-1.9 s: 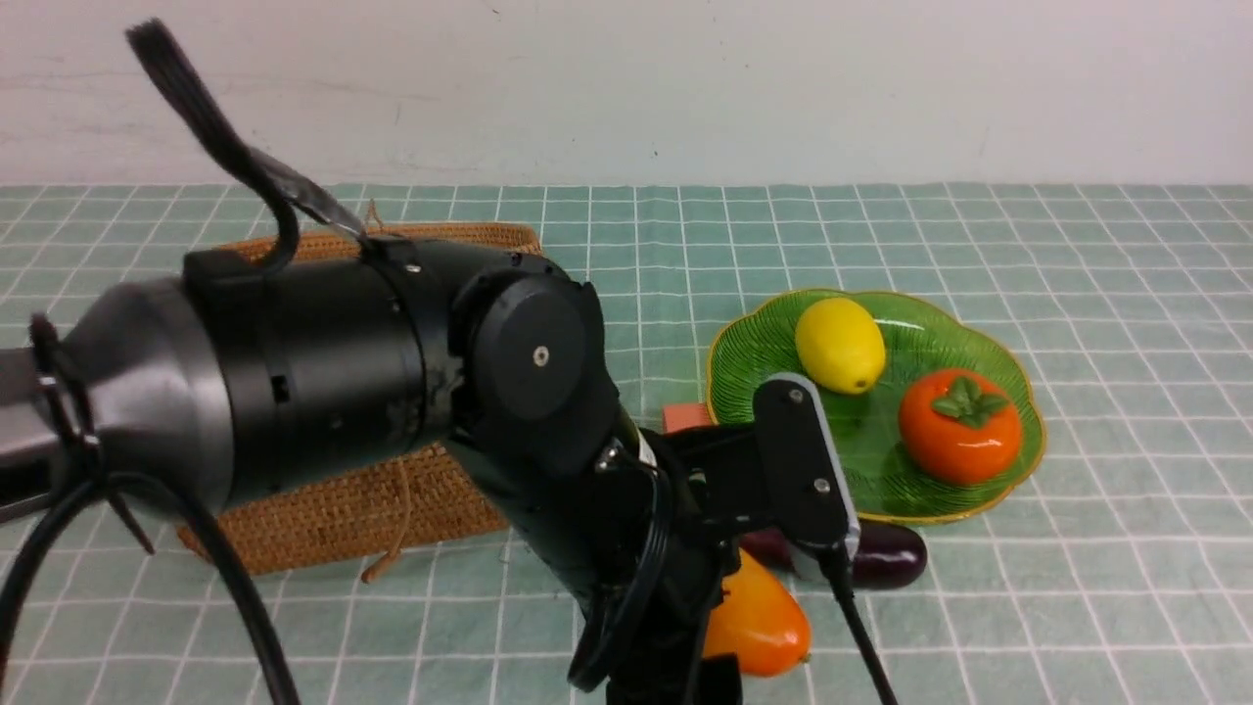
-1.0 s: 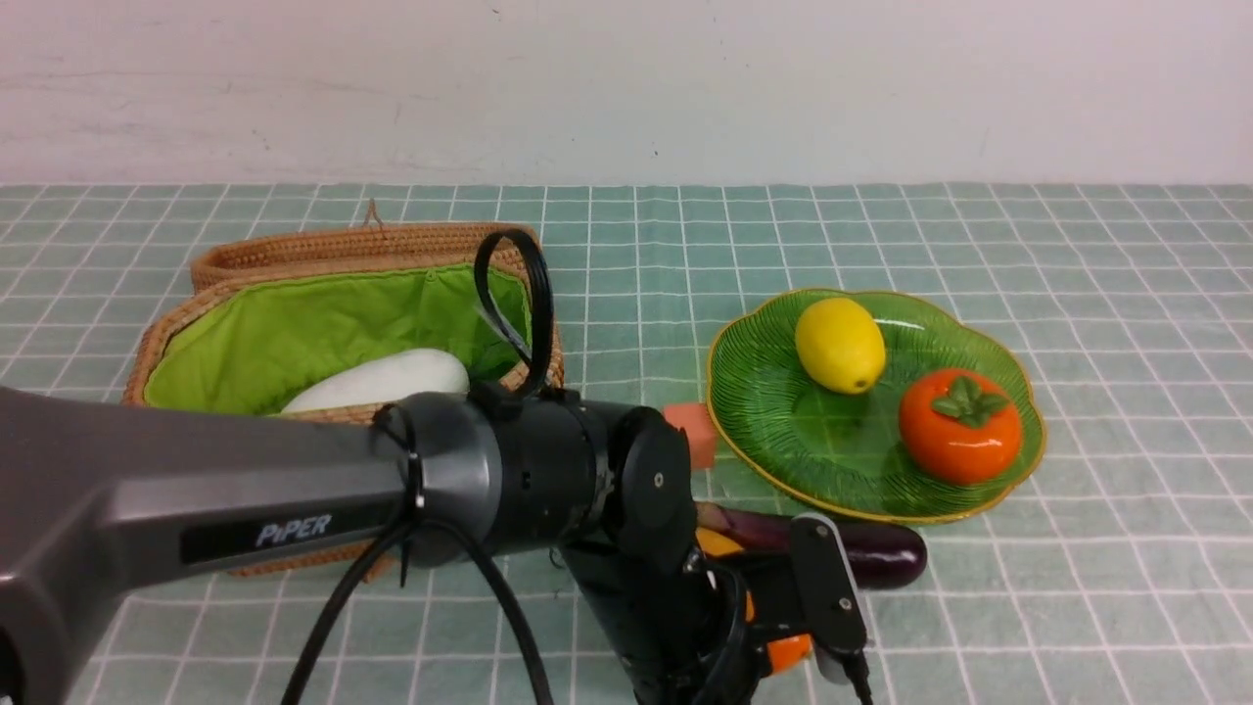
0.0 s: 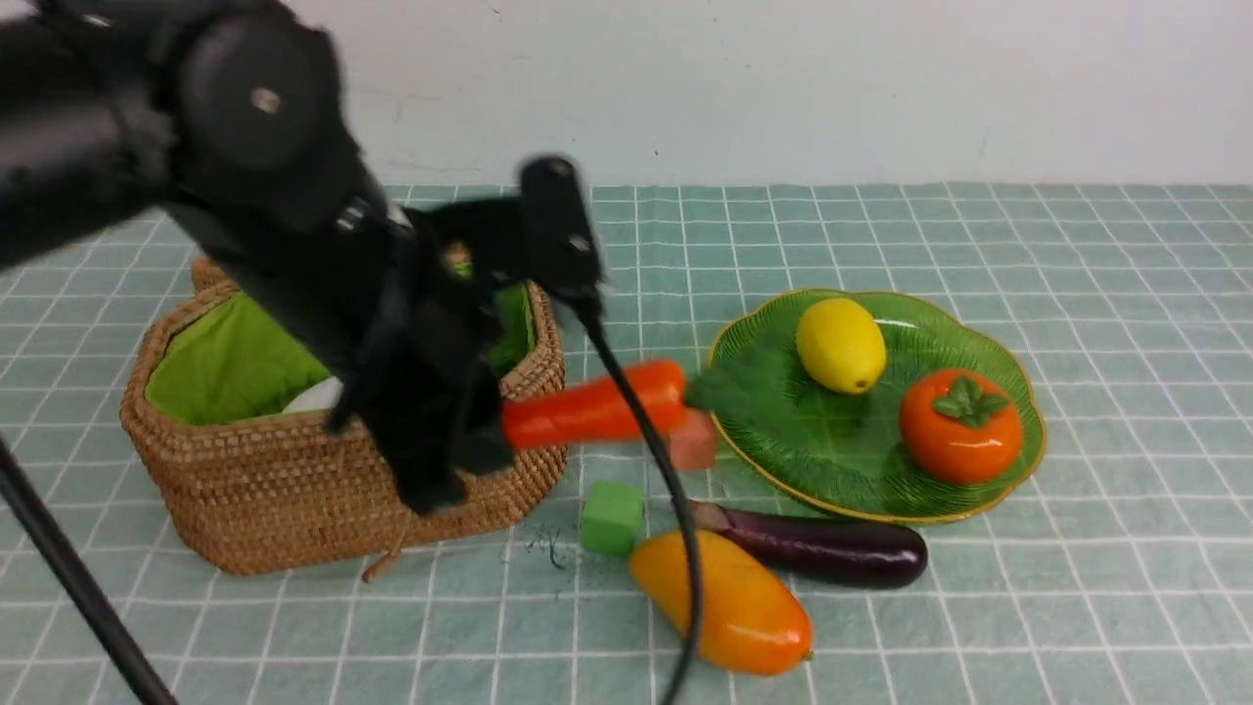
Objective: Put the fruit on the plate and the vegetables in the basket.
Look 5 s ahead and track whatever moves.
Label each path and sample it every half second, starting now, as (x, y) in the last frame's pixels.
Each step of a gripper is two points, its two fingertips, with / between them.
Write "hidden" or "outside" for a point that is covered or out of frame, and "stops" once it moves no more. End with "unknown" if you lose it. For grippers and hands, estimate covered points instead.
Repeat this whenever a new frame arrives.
orange carrot with green leaves: (615, 403) (303, 280) (333, 366) stops
robot's left gripper: (476, 414)/(485, 456) (207, 326)/(229, 356) (190, 325)/(255, 393) (96, 363)/(150, 405) outside outside outside outside outside outside outside

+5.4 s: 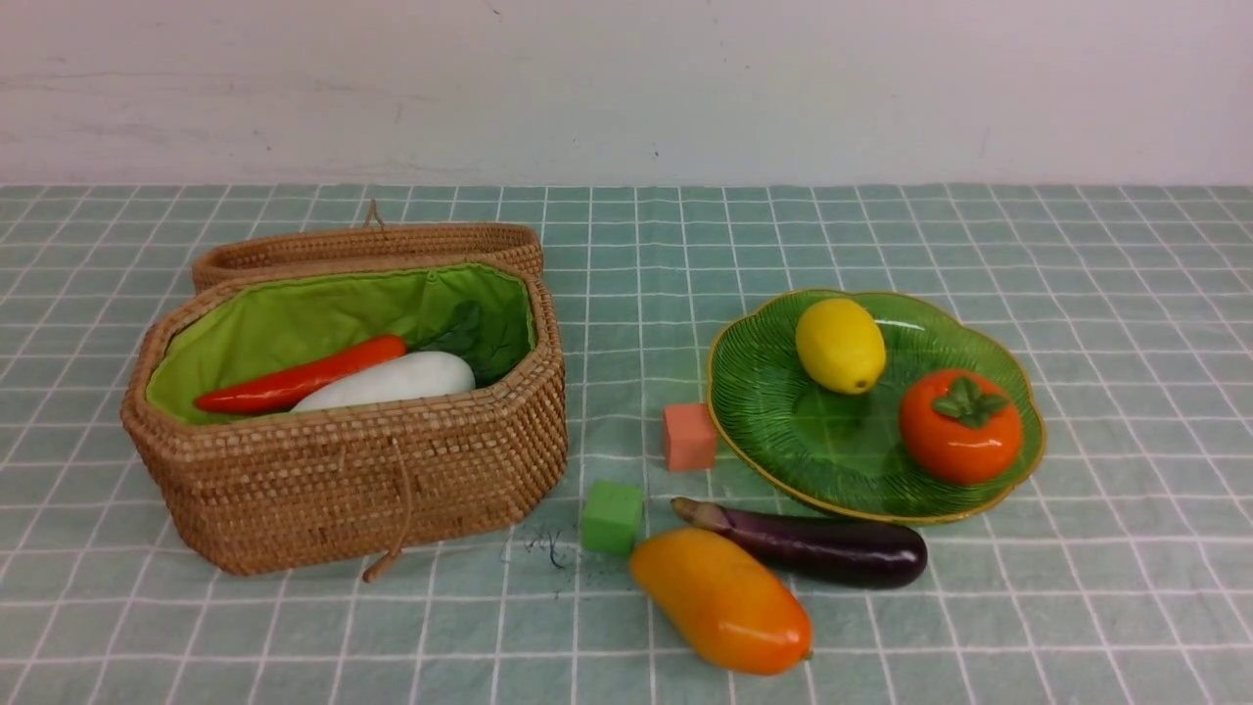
orange mango: (720, 599) (720, 599) (720, 599) (720, 599) (720, 599) (720, 599) (720, 599) (710, 582) (690, 558) (669, 553) (669, 552)
green cube: (611, 517) (611, 517) (611, 517) (611, 517) (611, 517) (611, 517) (611, 517) (609, 514) (596, 514) (564, 515) (562, 515)
robot's right gripper: outside outside outside outside (1001, 507)/(1037, 495) (823, 580)/(897, 525) (678, 629)/(754, 569) (709, 681)/(775, 626) (735, 657)/(746, 648) (731, 653)/(764, 630) (625, 485)/(708, 438)

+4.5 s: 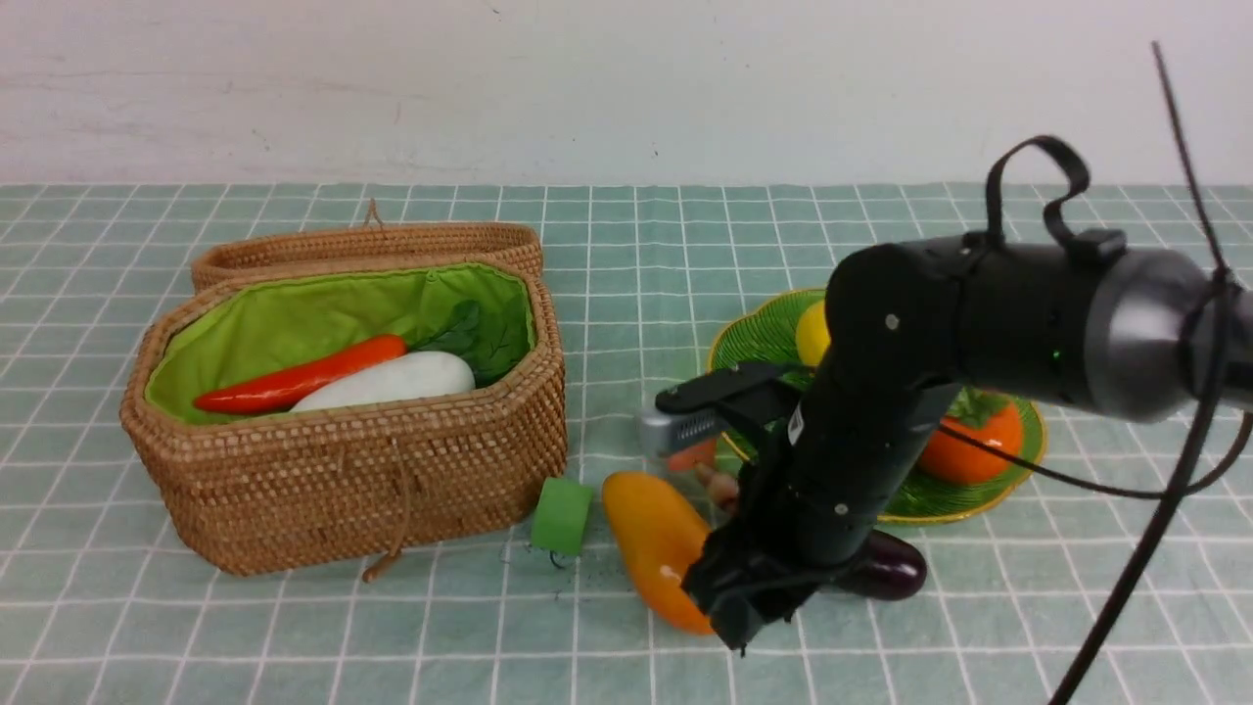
orange mango: (668, 552) (670, 552) (679, 552) (753, 447) (885, 394) (827, 422) (806, 426) (815, 421) (824, 415) stops
robot's right gripper: (724, 640)/(766, 611) (626, 496)/(709, 450) (645, 591)/(709, 549) (723, 455)/(793, 428) (850, 405)/(931, 390) (841, 419)/(918, 404) (922, 484)/(999, 453) (915, 630)/(968, 574) (904, 636)/(939, 559) (891, 601)/(928, 525) (876, 628)/(916, 560)

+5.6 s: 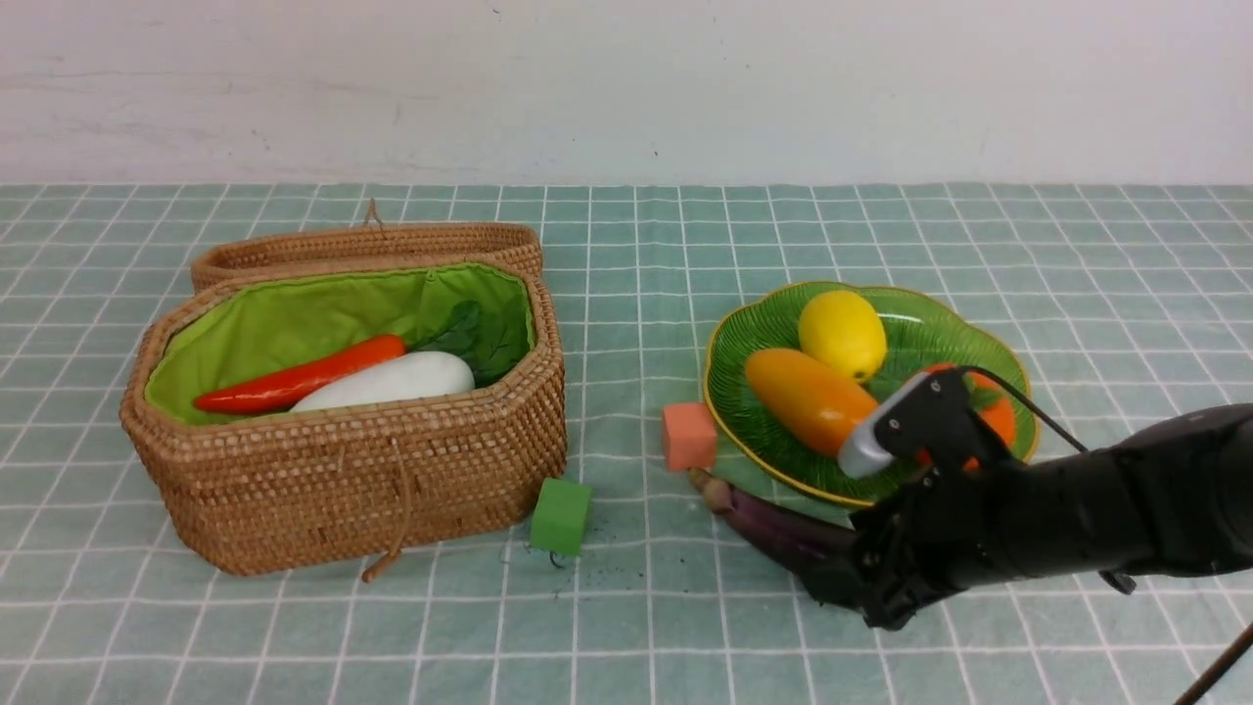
purple eggplant: (799, 541) (789, 584) (795, 535) (555, 322) (336, 255) (317, 280) (347, 318) (376, 356) stops
robot's right gripper: (805, 587)/(852, 537) (805, 628)/(829, 586) (818, 573)/(839, 526) (625, 360)/(644, 305) (365, 288)/(389, 238) (344, 310)/(385, 228) (566, 153)/(586, 108) (1022, 134)/(1022, 134) (1210, 612)/(1211, 611) (1230, 556)/(1233, 553) outside

